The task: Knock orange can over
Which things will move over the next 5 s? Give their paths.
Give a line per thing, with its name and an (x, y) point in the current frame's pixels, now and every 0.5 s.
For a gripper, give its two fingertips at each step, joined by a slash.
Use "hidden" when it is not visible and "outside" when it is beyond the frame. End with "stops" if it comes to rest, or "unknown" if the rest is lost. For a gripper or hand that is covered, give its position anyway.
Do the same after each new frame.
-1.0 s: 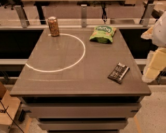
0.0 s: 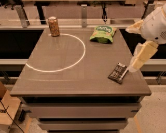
robot gripper: (131, 69)/(127, 30) (117, 62)/(115, 25) (116, 61)/(114, 25) (102, 54)/(107, 22) (92, 47)/(101, 21) (84, 44)/(96, 21) (78, 42)/(92, 22) (72, 40)/(87, 23) (64, 39)/(80, 24) (57, 38)/(73, 24) (50, 37)/(67, 25)

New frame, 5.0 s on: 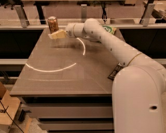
orange can: (54, 26) (54, 26) (54, 26) (53, 27) (52, 27) (53, 25) (58, 23) (65, 27) (72, 33) (75, 39) (76, 44)
robot gripper: (50, 37)/(67, 25) (48, 35)/(64, 25) (47, 35)/(62, 25) (46, 34)/(58, 26) (47, 32)/(53, 27) (50, 30)/(54, 26) (56, 29)/(59, 24) (65, 33)/(67, 28) (73, 39)/(75, 33) (78, 45)/(79, 37) (82, 51)/(82, 40)

